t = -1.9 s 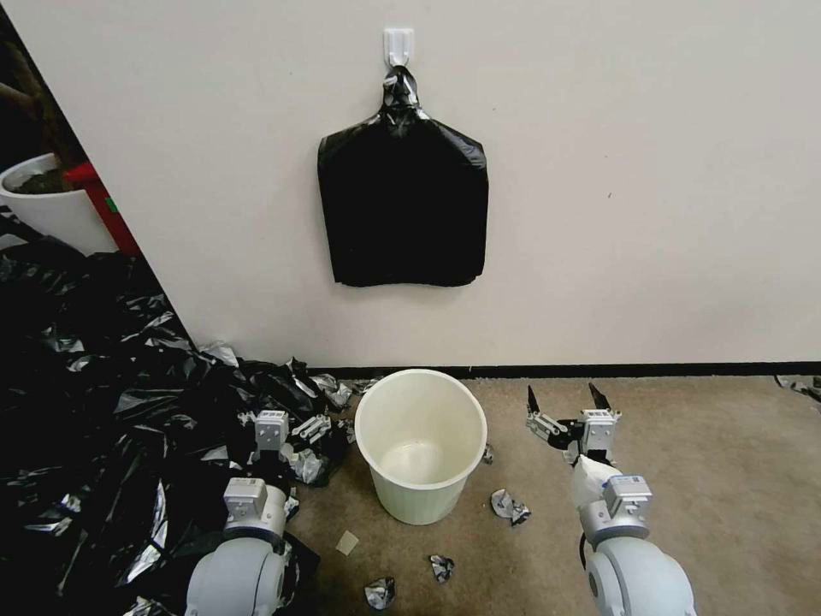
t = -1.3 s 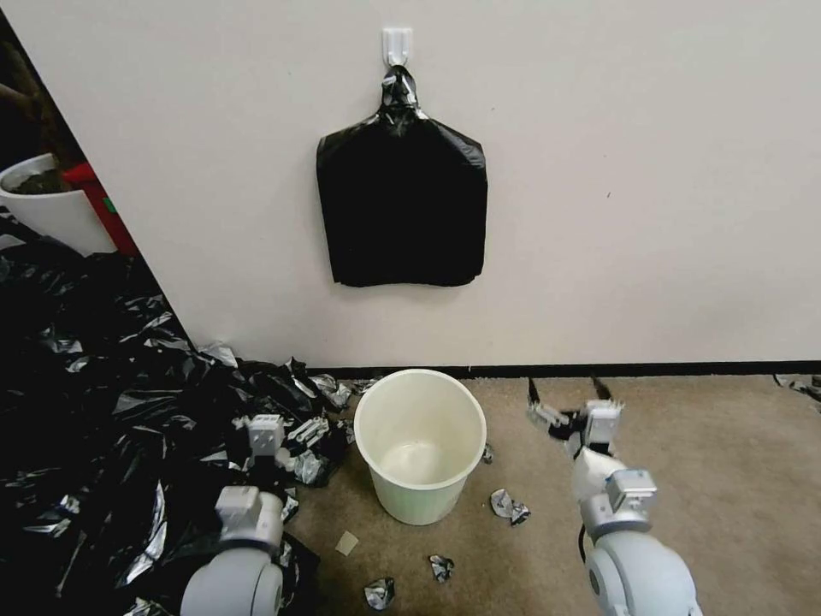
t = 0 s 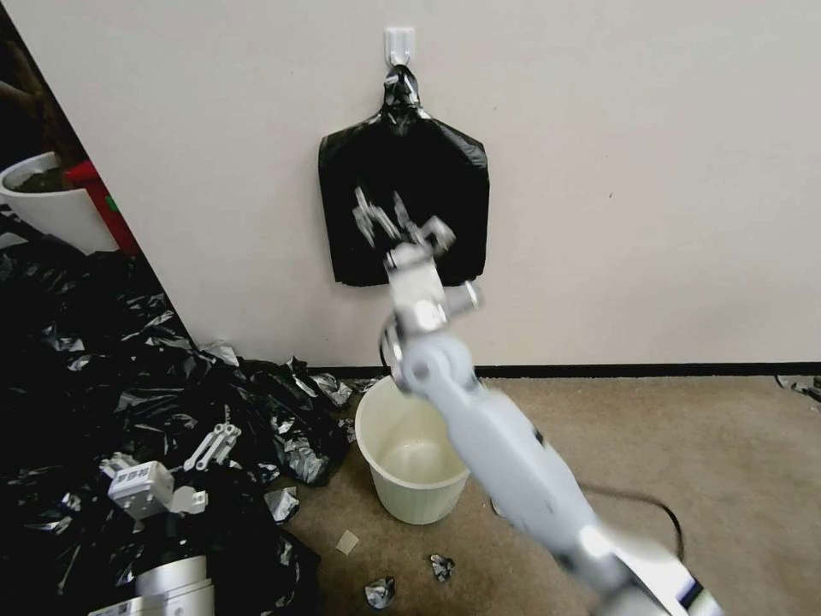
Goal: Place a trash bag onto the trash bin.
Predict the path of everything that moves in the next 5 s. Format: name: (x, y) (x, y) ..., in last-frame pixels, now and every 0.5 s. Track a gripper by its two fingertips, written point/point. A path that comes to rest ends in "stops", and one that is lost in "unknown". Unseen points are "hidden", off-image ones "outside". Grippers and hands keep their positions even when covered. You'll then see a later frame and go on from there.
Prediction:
robot's right gripper: (392, 190)/(355, 168) (402, 132)/(364, 102) (413, 140)/(375, 111) (408, 123)/(377, 99) (404, 110)/(394, 102) (397, 116)/(383, 105) (404, 115)/(375, 93) (395, 114)/(370, 96) (398, 113)/(373, 93) (395, 110)/(373, 92) (391, 118)/(375, 106)

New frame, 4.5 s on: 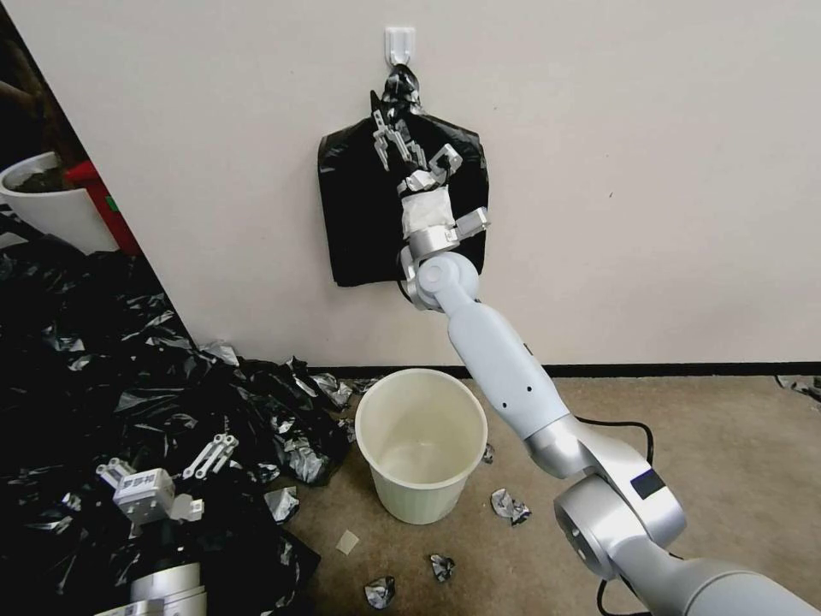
black plastic trash bag: (403, 192) (403, 195) (403, 194) (402, 189) (401, 188) (395, 183) (387, 181) (386, 199) (385, 215) (389, 212) (391, 209)
robot's left gripper: (132, 414)/(218, 396) (131, 416)/(217, 398) (131, 416)/(217, 398) (134, 418)/(219, 400) (136, 419)/(220, 401) (135, 420)/(219, 402) (136, 422)/(219, 404) (134, 423)/(216, 405) (134, 421)/(216, 402) (125, 312)/(203, 308) (219, 227)/(285, 255)
robot's right gripper: (395, 110)/(373, 92) (391, 118)/(375, 106) (394, 111)/(391, 109) (397, 95)/(397, 95) (382, 104)/(382, 103) (365, 132)/(365, 132) (359, 187)/(359, 187) (361, 272)/(361, 272) (364, 320)/(364, 320) (362, 303)/(362, 303) (468, 229)/(448, 235)

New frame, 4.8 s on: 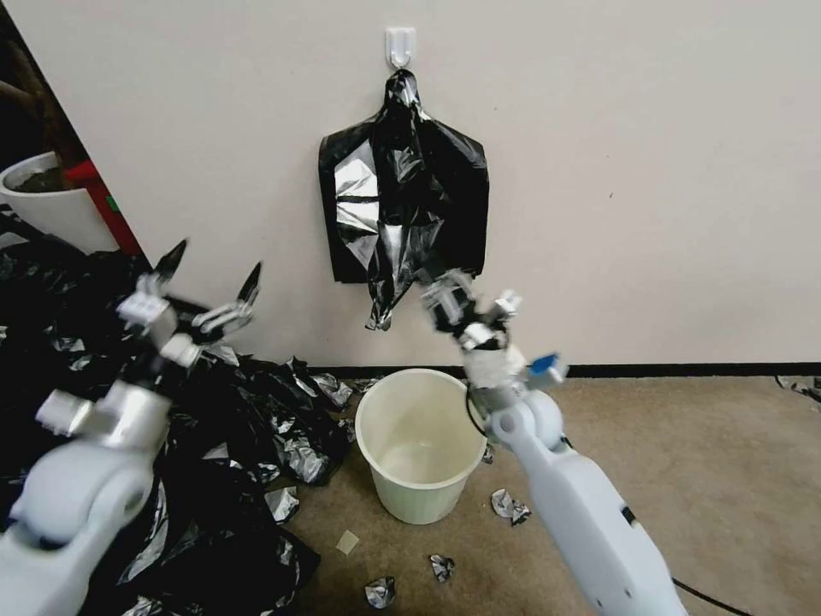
black plastic trash bag: (391, 209) (390, 208) (389, 209) (386, 207) (384, 205) (384, 204) (385, 202) (384, 204) (375, 212) (366, 215) (367, 216)
robot's left gripper: (181, 250)/(255, 270) (294, 210)/(348, 236) (342, 228)/(385, 250) (343, 216)/(360, 223) (345, 223)/(345, 223) (339, 214)/(339, 214) (336, 213)/(336, 213) (333, 213)/(334, 213) (307, 244)/(307, 244) (312, 249)/(312, 249) (315, 244)/(315, 244)
robot's right gripper: (412, 248)/(403, 255) (552, 224)/(510, 224) (559, 234)/(508, 228) (522, 222)/(454, 242) (406, 216)/(351, 263) (419, 207)/(378, 243) (410, 226)/(396, 236) (412, 226)/(411, 227) (415, 263)/(415, 263) (429, 258)/(415, 264) (412, 222)/(368, 246)

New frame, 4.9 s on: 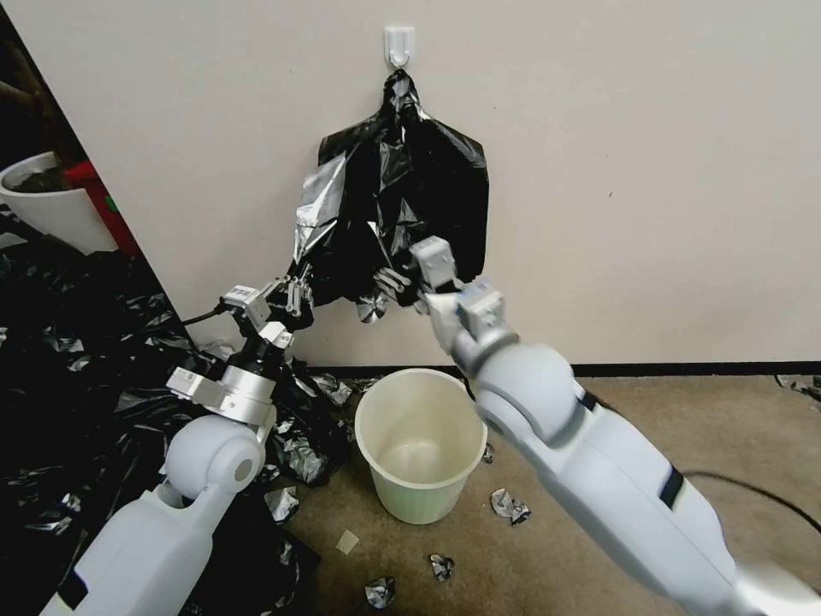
black plastic trash bag: (367, 216) (366, 216) (365, 216) (366, 224) (378, 268) (392, 335) (403, 371) (411, 392) (419, 413) (419, 428) (417, 443)
robot's left gripper: (315, 245)/(316, 245) (311, 240)/(312, 240) (313, 236)/(313, 236) (310, 237)/(310, 237) (310, 260)/(311, 260) (331, 295)/(331, 295) (346, 321)/(347, 321) (370, 393)/(370, 393) (364, 419)/(364, 419) (351, 440)/(351, 440) (348, 467)/(348, 467)
robot's right gripper: (408, 229)/(369, 250) (424, 208)/(374, 239) (411, 231)/(391, 240) (392, 243)/(392, 243) (395, 287)/(395, 287) (426, 325)/(426, 325) (432, 330)/(432, 330) (446, 375)/(446, 375) (474, 441)/(474, 441) (479, 474)/(479, 474) (478, 488)/(477, 488)

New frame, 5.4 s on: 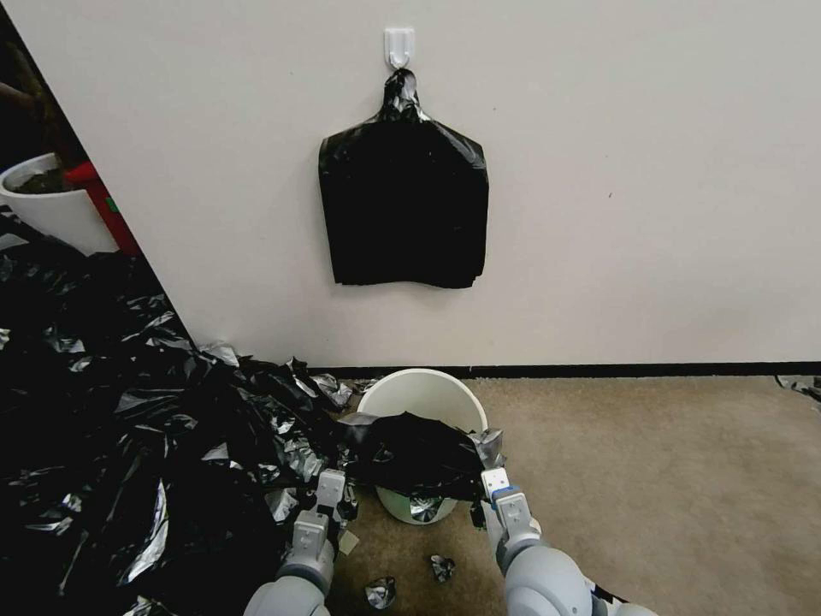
black plastic trash bag: (418, 459) (419, 461) (418, 465) (418, 464) (418, 464) (418, 463) (396, 462) (396, 458) (413, 456) stops
cream plastic trash bin: (421, 444) (421, 444) (421, 444) (421, 444) (421, 444) (421, 444) (409, 443) (430, 450) (439, 445) stops
robot's left gripper: (347, 466)/(347, 466) (341, 470)/(347, 472) (303, 474)/(348, 481) (294, 430)/(355, 437) (243, 394)/(314, 395) (226, 396)/(299, 393) (222, 401)/(294, 394) (224, 412)/(294, 402) (228, 412)/(296, 402) (219, 399)/(285, 387) (245, 399)/(304, 388)
robot's right gripper: (481, 483)/(481, 483) (489, 490)/(474, 495) (514, 490)/(459, 504) (508, 405)/(450, 413) (458, 357)/(420, 375) (445, 377)/(426, 391) (445, 385)/(442, 386) (485, 422)/(482, 421) (512, 366)/(487, 366) (464, 419)/(422, 420) (432, 419)/(415, 420)

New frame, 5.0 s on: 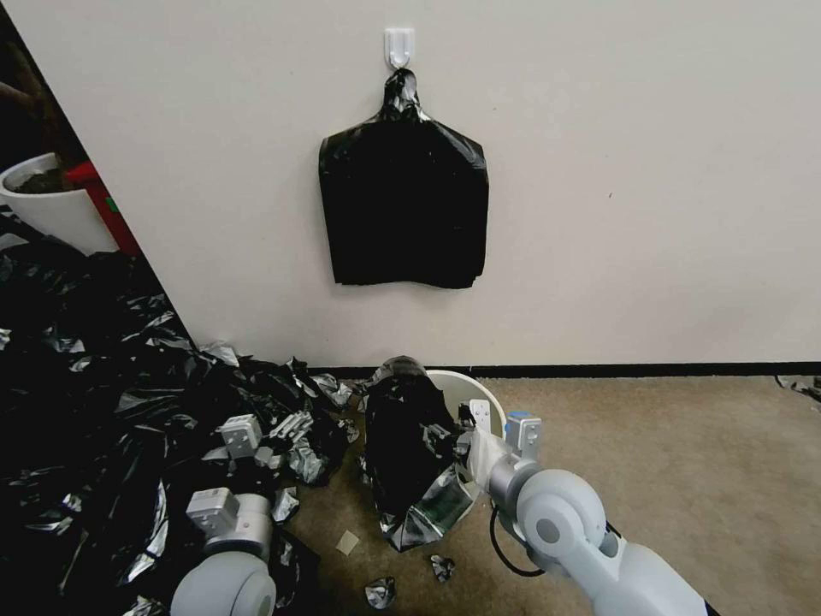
black plastic trash bag: (414, 456) (416, 450) (419, 444) (422, 439) (427, 434) (425, 409) (408, 417) (397, 402) (386, 387) (379, 379) (376, 374)
cream plastic trash bin: (439, 445) (439, 446) (439, 447) (437, 451) (435, 456) (422, 466) (403, 423) (394, 405) (385, 386) (379, 377) (376, 373)
robot's left gripper: (245, 399)/(304, 388) (298, 406)/(350, 401) (351, 419)/(398, 414) (380, 431)/(414, 431) (378, 440)/(385, 440) (370, 415)/(373, 416) (345, 378)/(348, 378) (324, 367)/(325, 367) (315, 368)/(316, 368) (312, 376)/(313, 375) (307, 378)/(308, 378)
robot's right gripper: (432, 419)/(415, 420) (425, 417)/(425, 417) (441, 398)/(441, 398) (453, 395)/(452, 395) (467, 378)/(466, 378) (488, 363)/(487, 363) (471, 444)/(471, 444) (463, 463)/(447, 467) (465, 436)/(423, 472) (436, 428)/(404, 477) (411, 444)/(399, 467)

